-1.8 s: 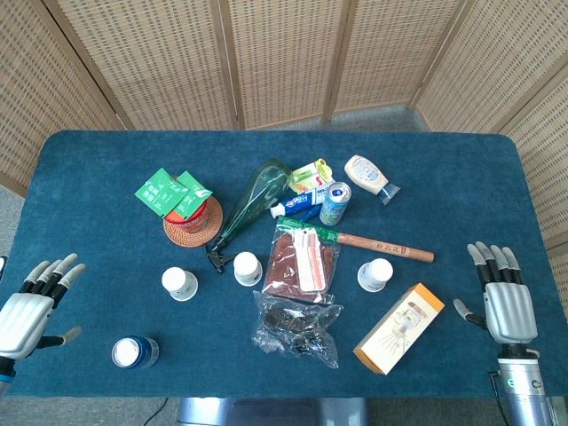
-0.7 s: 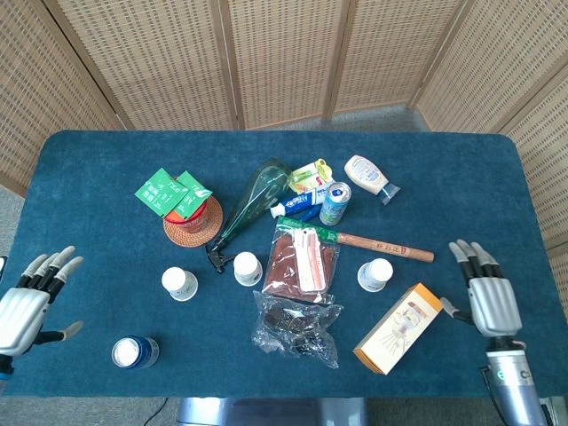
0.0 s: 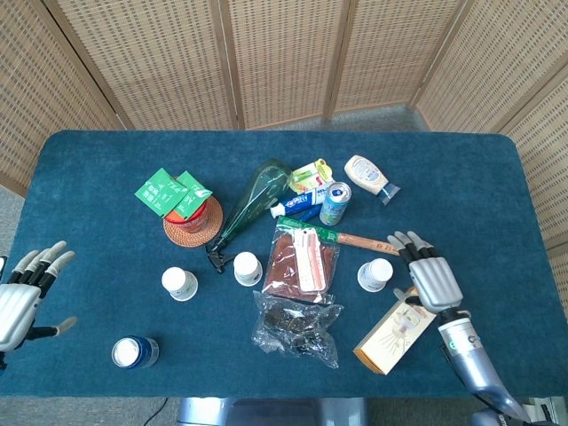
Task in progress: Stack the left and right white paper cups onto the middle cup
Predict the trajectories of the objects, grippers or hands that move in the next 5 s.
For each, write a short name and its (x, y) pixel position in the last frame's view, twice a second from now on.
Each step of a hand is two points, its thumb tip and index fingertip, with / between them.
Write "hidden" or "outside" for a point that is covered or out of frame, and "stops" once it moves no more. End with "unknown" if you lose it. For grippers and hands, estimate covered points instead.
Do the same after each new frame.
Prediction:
white paper cup: (375, 275) (375, 275) (374, 275) (372, 274) (365, 271) (333, 263) (283, 266) (258, 262) (253, 261) (251, 262) (247, 264)
right hand: (395, 290)/(389, 237) (382, 288)/(374, 238) (382, 285)/(375, 247) (382, 282)/(375, 254) (375, 281)/(368, 252) (345, 274)/(334, 244) (297, 276)/(288, 245) (272, 272)/(261, 241) (268, 269)/(254, 239) (265, 269)/(251, 239) (260, 271)/(246, 242)

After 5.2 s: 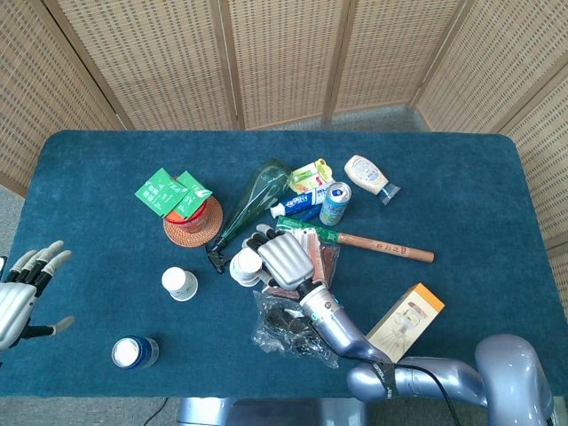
white paper cup: (179, 283) (179, 283) (179, 283) (179, 283) (179, 283) (179, 283) (179, 283) (179, 283) (180, 283) (183, 281) (195, 274)
left hand: (73, 319)/(71, 253) (73, 318)/(70, 252) (73, 318)/(71, 253) (80, 318)/(80, 255) (103, 314)/(109, 253) (132, 310)/(142, 251) (161, 307)/(173, 252) (177, 304)/(189, 256) (178, 298)/(185, 263) (179, 294)/(185, 263) (191, 286)/(196, 256)
right hand: (258, 272)/(244, 243) (261, 272)/(239, 231) (290, 265)/(269, 218) (339, 259)/(327, 209) (409, 267)/(408, 216) (451, 280)/(456, 230) (462, 282)/(471, 234) (469, 279)/(478, 232) (469, 278)/(480, 231) (468, 279)/(477, 232) (466, 280)/(474, 234)

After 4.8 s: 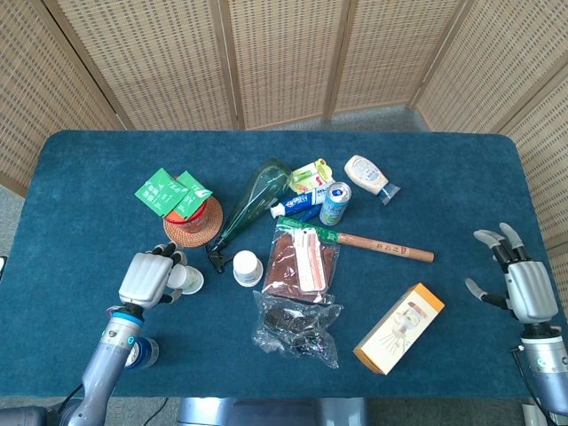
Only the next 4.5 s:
white paper cup: (185, 279) (214, 265) (235, 259) (243, 260) (245, 261) (247, 266) stops
left hand: (181, 289)/(186, 261) (210, 278)/(216, 247) (230, 273)/(237, 240) (238, 273)/(245, 241) (239, 273)/(247, 235) (240, 272)/(252, 224) (235, 268)/(247, 218) (177, 273)/(188, 219) (88, 292)/(84, 238) (50, 296)/(35, 242)
right hand: (466, 280)/(474, 233) (465, 281)/(473, 234) (465, 280)/(474, 233) (466, 280)/(475, 233) (466, 280)/(475, 233) (465, 280)/(474, 233) (465, 280)/(474, 234) (468, 281)/(475, 235) (474, 280)/(482, 234) (485, 278)/(491, 233)

